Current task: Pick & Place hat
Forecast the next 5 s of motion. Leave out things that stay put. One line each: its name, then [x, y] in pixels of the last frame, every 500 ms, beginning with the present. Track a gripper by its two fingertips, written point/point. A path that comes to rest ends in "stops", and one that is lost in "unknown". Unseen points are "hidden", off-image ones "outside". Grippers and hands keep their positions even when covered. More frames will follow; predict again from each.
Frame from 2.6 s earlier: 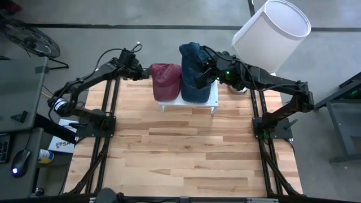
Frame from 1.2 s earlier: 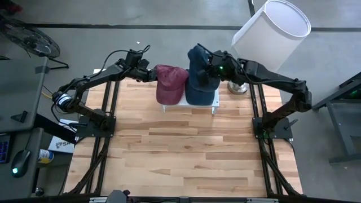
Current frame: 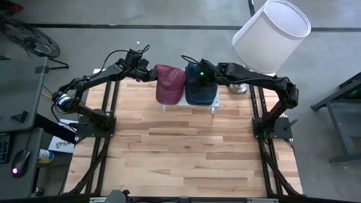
robot's left gripper: [160, 79]/[160, 79] [162, 73]/[162, 73] [161, 77]/[161, 77] [161, 77]/[161, 77] [161, 77]/[161, 77] [161, 77]/[161, 77] [160, 78]/[162, 78] [159, 77]/[162, 77] [155, 80]/[159, 80] [154, 80]/[158, 80] [152, 78]/[156, 79]
robot's right gripper: [198, 81]/[198, 81] [199, 84]/[199, 84] [199, 85]/[199, 84] [198, 79]/[202, 77] [198, 78]/[204, 74] [190, 79]/[195, 74] stops

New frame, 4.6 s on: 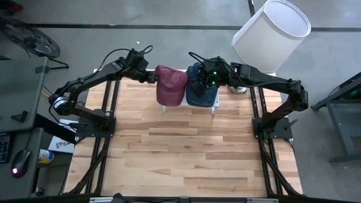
robot's left gripper: [153, 80]/[157, 80] [152, 78]/[155, 79] [151, 79]/[155, 80] [147, 76]/[151, 78] [143, 76]/[146, 78] [145, 85]/[147, 89] [144, 91]/[146, 94] [143, 96]/[145, 99] [145, 101]/[146, 104] [147, 102]/[148, 105] [148, 106]/[149, 108]
robot's right gripper: [191, 81]/[196, 76] [191, 80]/[196, 75] [191, 80]/[196, 76] [191, 81]/[196, 76] [196, 93]/[200, 87] [203, 100]/[207, 94] [215, 106]/[217, 101] [218, 106]/[219, 102] [219, 107]/[220, 105] [221, 105]/[222, 103] [221, 103]/[222, 100]

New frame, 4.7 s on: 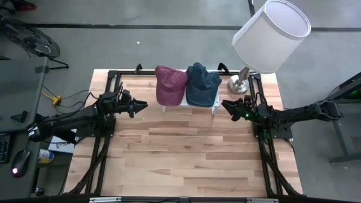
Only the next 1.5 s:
robot's right gripper: [221, 103]/[222, 101] [219, 107]/[221, 102] [218, 114]/[220, 108] [218, 115]/[220, 109]

